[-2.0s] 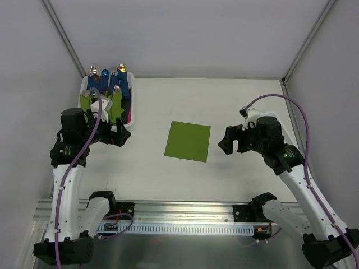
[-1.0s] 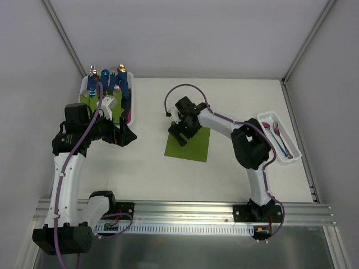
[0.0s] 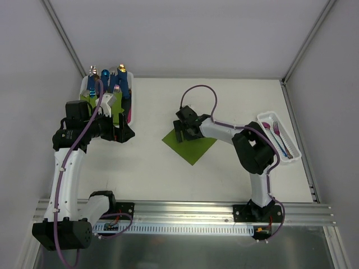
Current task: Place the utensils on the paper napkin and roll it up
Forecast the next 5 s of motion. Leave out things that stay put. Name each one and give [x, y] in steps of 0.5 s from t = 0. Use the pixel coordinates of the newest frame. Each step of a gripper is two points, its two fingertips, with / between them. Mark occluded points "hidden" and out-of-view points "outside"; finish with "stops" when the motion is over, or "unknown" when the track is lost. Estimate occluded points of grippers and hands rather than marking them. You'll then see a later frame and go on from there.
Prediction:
iridescent spoon: [274, 138] [274, 138] [274, 138] [274, 138] [274, 138] [272, 137] [268, 135] [268, 136] [266, 110] [200, 111] [177, 117]
robot's left gripper: [118, 129]/[135, 133] [118, 129]/[135, 133] [118, 125]/[134, 130] [125, 124]/[139, 129] [128, 126]/[140, 132] [126, 126]/[139, 132] [126, 126]/[139, 131] [126, 125]/[139, 130] [114, 110]/[127, 111] [147, 108]/[153, 112] [171, 124]/[175, 126]
robot's right gripper: [182, 140]/[197, 137] [185, 141]/[201, 139] [198, 118]/[216, 116] [267, 118]/[284, 121] [273, 131]/[278, 131] [268, 135]/[275, 136] [267, 134]/[268, 135] [268, 133]/[268, 133] [268, 106]/[268, 106] [195, 109]/[195, 109] [178, 111]/[178, 111]

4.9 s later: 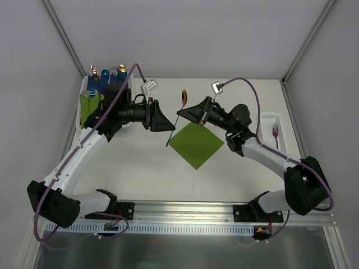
iridescent spoon: [177, 117] [174, 121] [172, 123] [174, 125] [174, 125] [172, 122] [178, 127] [186, 132] [190, 133] stops
robot's left gripper: [171, 124]/[175, 127] [174, 123]/[177, 125] [177, 125]/[178, 126] [176, 125]/[178, 127] [177, 125]/[178, 126] [176, 123]/[176, 123] [178, 125]/[178, 125] [187, 135]/[187, 135] [192, 133]/[192, 133] stops
robot's right gripper: [178, 111]/[178, 111] [176, 114]/[176, 114] [172, 117]/[172, 117] [174, 120]/[174, 120] [175, 120]/[175, 120] [175, 120]/[176, 121] [221, 117]/[234, 122] [239, 148]/[258, 153] [236, 152]/[254, 157] stops

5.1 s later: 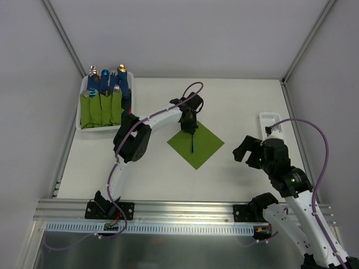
iridescent purple fork: hidden hidden hidden [277, 141] [277, 141] [277, 141] [277, 141] [276, 141] [274, 134] [230, 121] [207, 131]
robot's left gripper: [193, 134]/[193, 134] [192, 135]/[194, 135] [192, 130]/[197, 130] [186, 112]/[194, 113] [177, 119]/[186, 121] [173, 114]/[183, 116] [174, 113]/[184, 115] [173, 113]/[183, 115] [167, 110]/[182, 112] [146, 99]/[161, 98] [141, 108]/[157, 107]
robot's right gripper: [235, 151]/[253, 157] [234, 151]/[252, 157] [235, 151]/[254, 156] [269, 130]/[281, 135] [272, 140]/[278, 141] [276, 141]/[281, 143] [276, 142]/[281, 143] [276, 142]/[276, 142] [275, 134]/[275, 134] [229, 121]/[229, 121] [205, 133]/[205, 133]

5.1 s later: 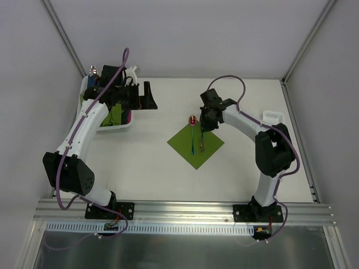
iridescent purple fork: [203, 133] [199, 132] [197, 134] stops
robot's left gripper: [141, 108]/[157, 107] [141, 111]/[158, 109] [142, 111]/[158, 110] [144, 113]/[159, 111] [145, 113]/[160, 111] [145, 113]/[160, 111] [146, 113]/[160, 118] [194, 165]/[195, 170] [199, 175]/[199, 177] [198, 169]/[198, 172] [199, 170]/[199, 171]
robot's right gripper: [203, 131]/[203, 131] [199, 130]/[199, 130] [198, 134]/[198, 134] [197, 134]/[197, 134] [195, 133]/[195, 133] [194, 133]/[197, 133] [195, 122]/[199, 123] [234, 123]/[248, 130] [237, 137]/[252, 144] [236, 140]/[251, 147] [236, 143]/[250, 150]

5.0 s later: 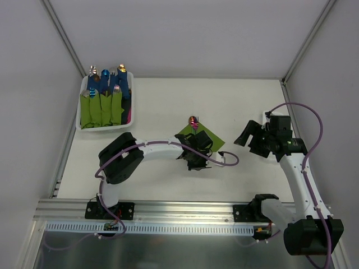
robot's left gripper: [199, 170]/[199, 171] [196, 174]/[196, 174] [199, 158]/[199, 158] [199, 151]/[199, 151] [197, 143]/[197, 143] [196, 143]/[196, 143] [195, 142]/[195, 142] [180, 124]/[182, 126] [186, 149]/[186, 149] [190, 152]/[190, 152] [185, 153]/[185, 153]
robot's right gripper: [236, 143]/[250, 150] [235, 142]/[249, 149] [231, 145]/[244, 152] [226, 153]/[233, 158] [216, 155]/[220, 157] [202, 152]/[203, 153] [198, 151]/[198, 152] stops

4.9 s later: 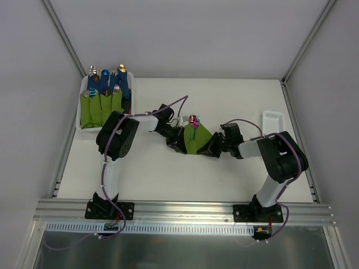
robot's left gripper: [186, 152]/[186, 152] [176, 148]/[179, 147] [170, 134]/[173, 135] [187, 143]/[188, 143] [189, 148]/[190, 148] [189, 148]/[189, 148] [188, 147]/[189, 147] [188, 147]/[189, 147] [185, 145]/[188, 144] [167, 129]/[173, 129] [169, 134]/[174, 135]
robot's right gripper: [198, 151]/[198, 151] [199, 152]/[199, 152] [199, 152]/[199, 152] [199, 151]/[199, 151] [200, 151]/[200, 151] [197, 139]/[198, 140] [194, 137]/[194, 137] [195, 138]/[195, 138] stops

